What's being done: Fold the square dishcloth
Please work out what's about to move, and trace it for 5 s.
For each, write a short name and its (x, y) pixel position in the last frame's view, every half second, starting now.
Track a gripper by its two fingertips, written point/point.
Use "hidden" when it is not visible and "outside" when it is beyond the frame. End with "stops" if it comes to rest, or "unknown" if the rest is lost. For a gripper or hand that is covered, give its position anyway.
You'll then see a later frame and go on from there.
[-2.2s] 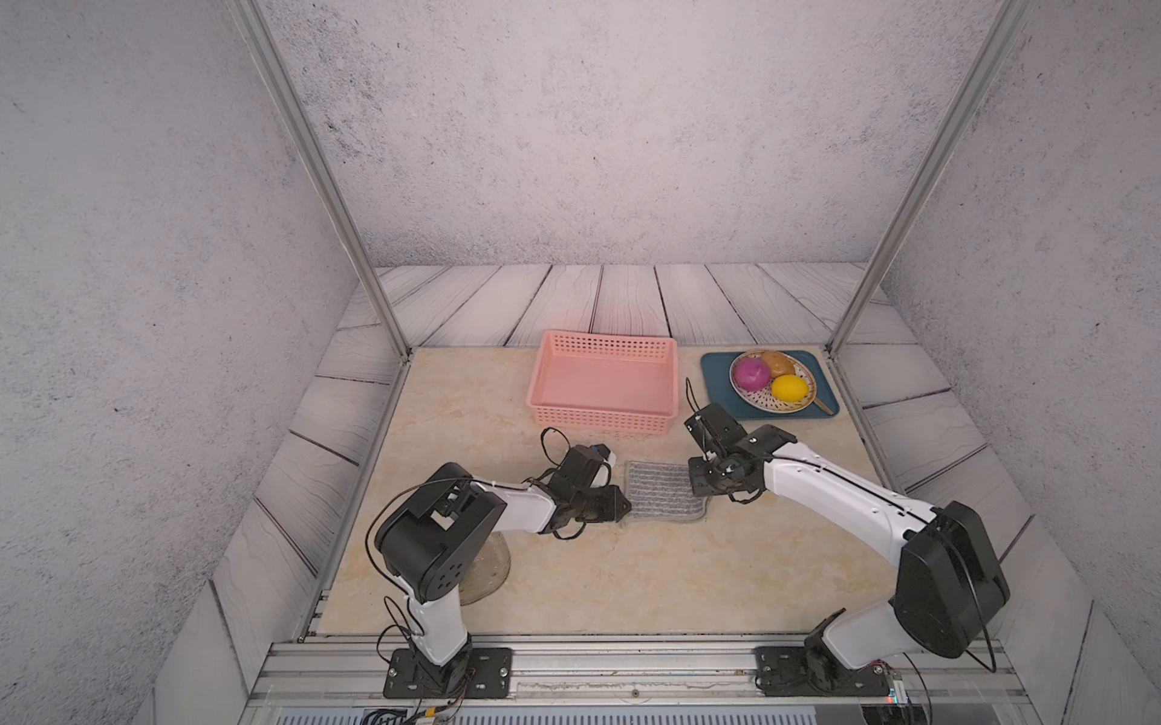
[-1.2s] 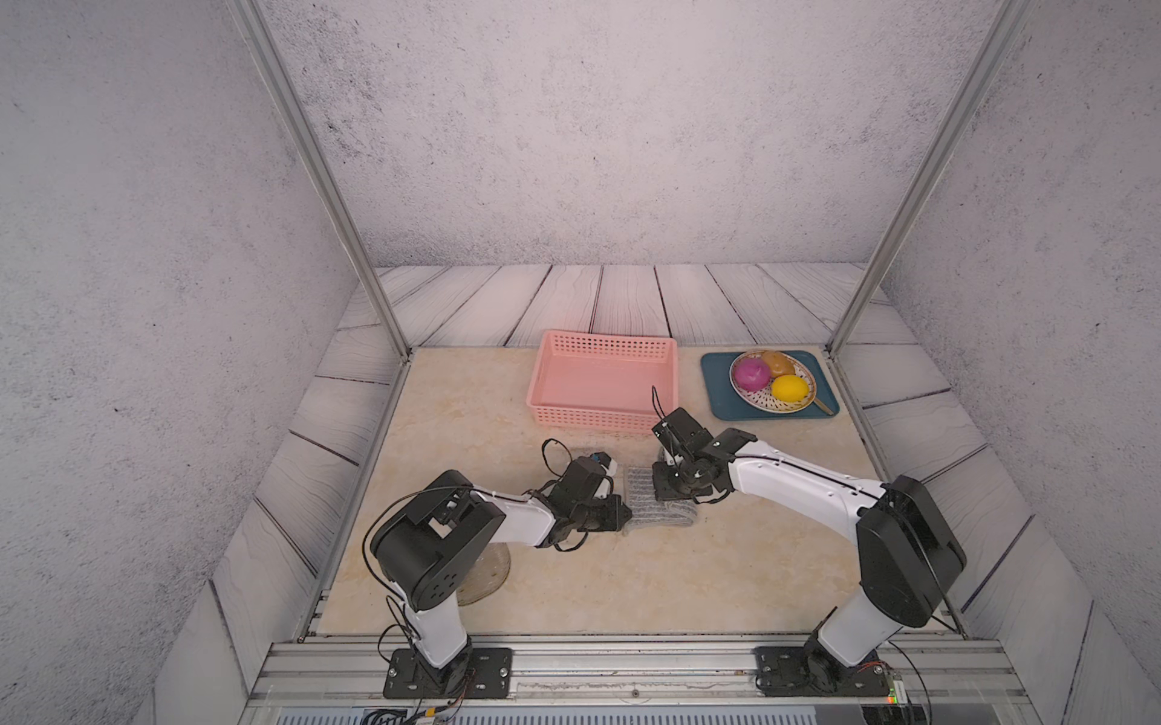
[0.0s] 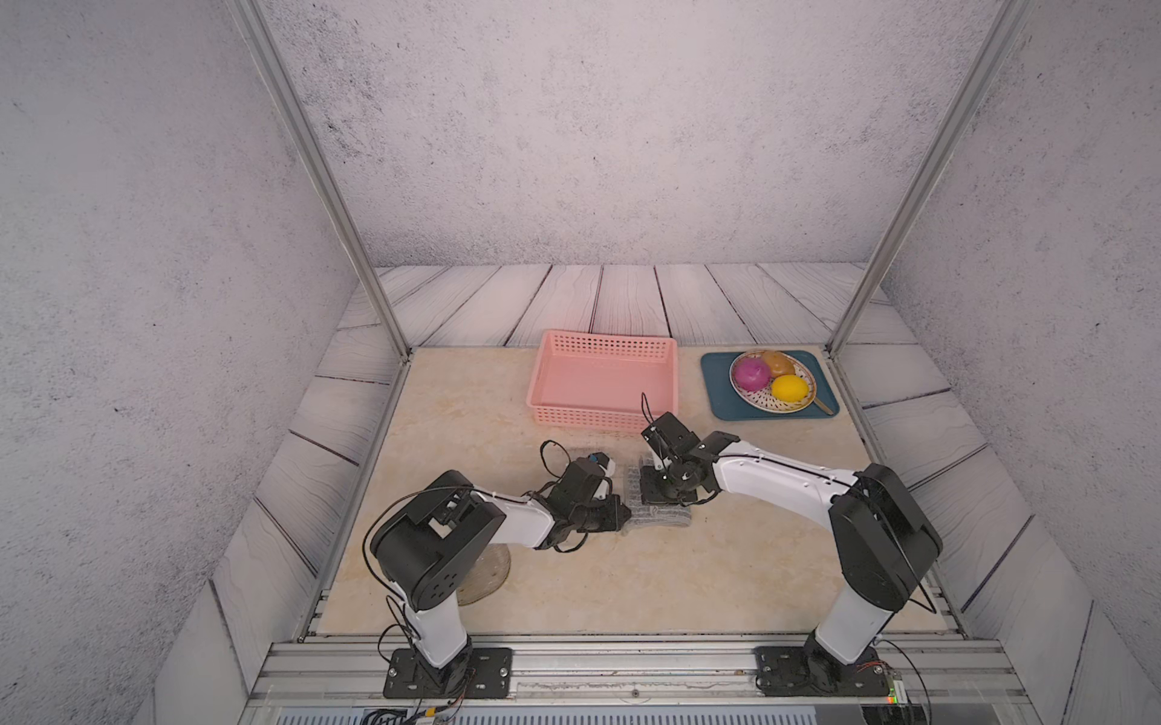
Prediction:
robot's left gripper: (626, 514)/(630, 514) (627, 514)/(631, 514) (627, 515)/(631, 514) (625, 514)/(634, 513) (616, 510)/(626, 510) (608, 491)/(628, 493) (627, 487)/(646, 491) (620, 507)/(625, 508) (612, 509)/(622, 512) (621, 454)/(647, 459) (624, 456)/(643, 459)
robot's right gripper: (647, 498)/(647, 498) (640, 495)/(640, 495) (635, 500)/(636, 500) (626, 497)/(633, 497) (630, 491)/(639, 491) (668, 490)/(676, 490) (678, 498)/(685, 498) (679, 510)/(685, 510) (676, 510)/(686, 511) (686, 491)/(703, 494) (687, 488)/(706, 490)

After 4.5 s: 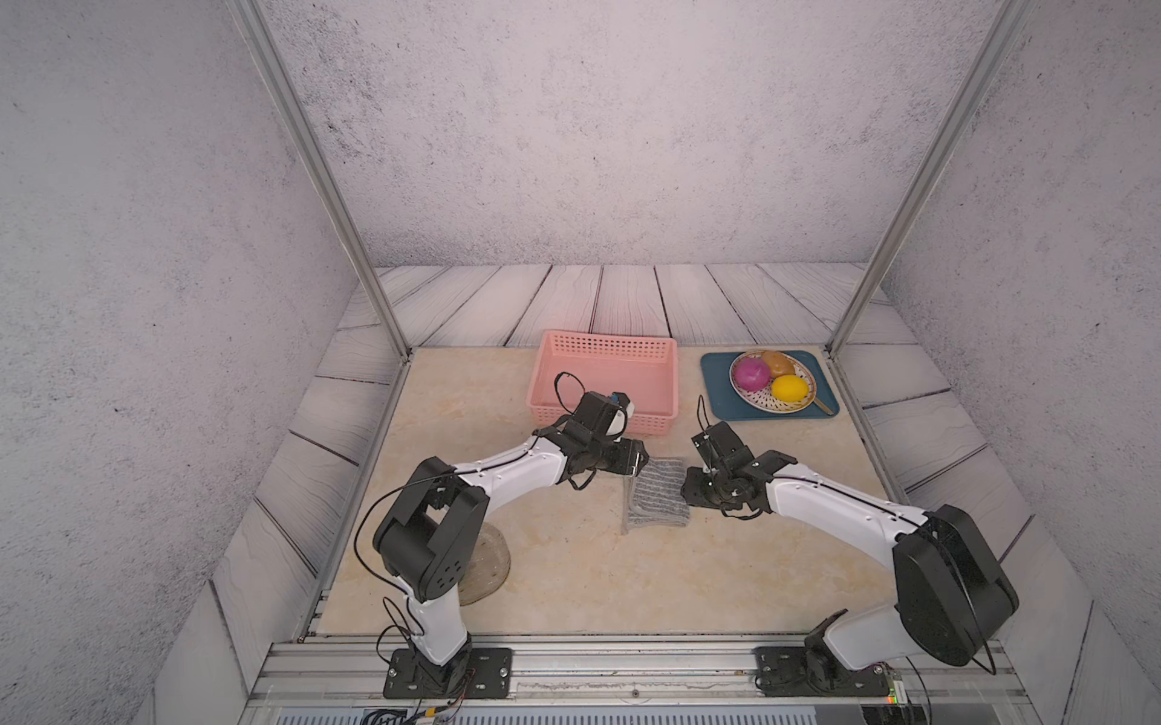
grey striped dishcloth: (657, 491) (657, 491) (657, 492) (657, 492) (654, 496) (646, 502) stops
robot's left gripper: (621, 454)/(647, 459) (624, 456)/(643, 459) (635, 462)/(650, 465) (646, 460)/(651, 461) (640, 455)/(642, 455) (621, 482)/(623, 481) (614, 483)/(616, 483) (615, 482)/(616, 482) (612, 485)/(613, 485) (599, 493)/(610, 492) (608, 490)/(612, 490)
robot's right gripper: (686, 491)/(703, 494) (687, 488)/(706, 490) (687, 488)/(706, 490) (688, 488)/(707, 491) (691, 482)/(708, 486) (672, 458)/(681, 460) (652, 460)/(662, 462) (645, 471)/(652, 473) (656, 480)/(657, 480) (658, 477)/(662, 479) (664, 474)/(674, 477)

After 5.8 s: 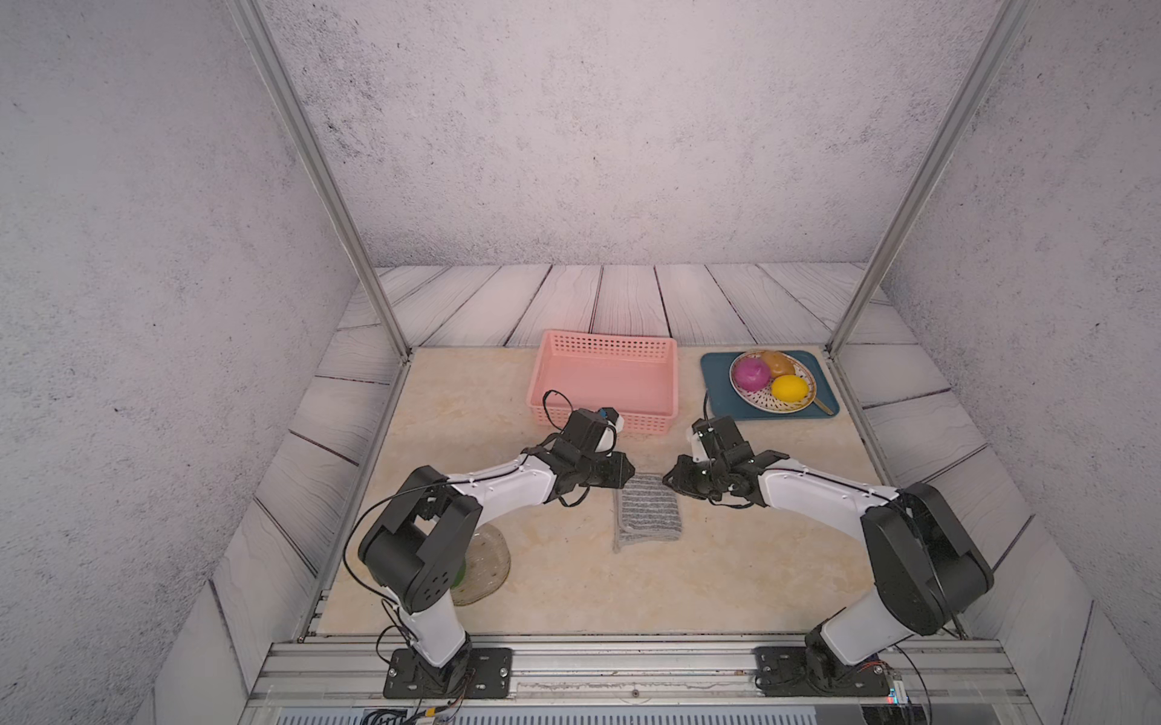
robot's left gripper: (626, 471)/(634, 471) (623, 488)/(629, 488) (630, 485)/(639, 487) (624, 538)/(633, 540) (616, 500)/(644, 510) (503, 434)/(551, 433) (424, 459)/(472, 446) (439, 451)/(485, 449) (443, 439)/(488, 440) (440, 443)/(486, 444) (454, 437)/(498, 441)
robot's right gripper: (666, 481)/(672, 483) (664, 495)/(669, 497) (668, 493)/(675, 495) (665, 529)/(670, 530) (670, 489)/(689, 492) (735, 444)/(785, 457) (765, 445)/(816, 458) (779, 438)/(829, 450) (767, 447)/(814, 454) stops

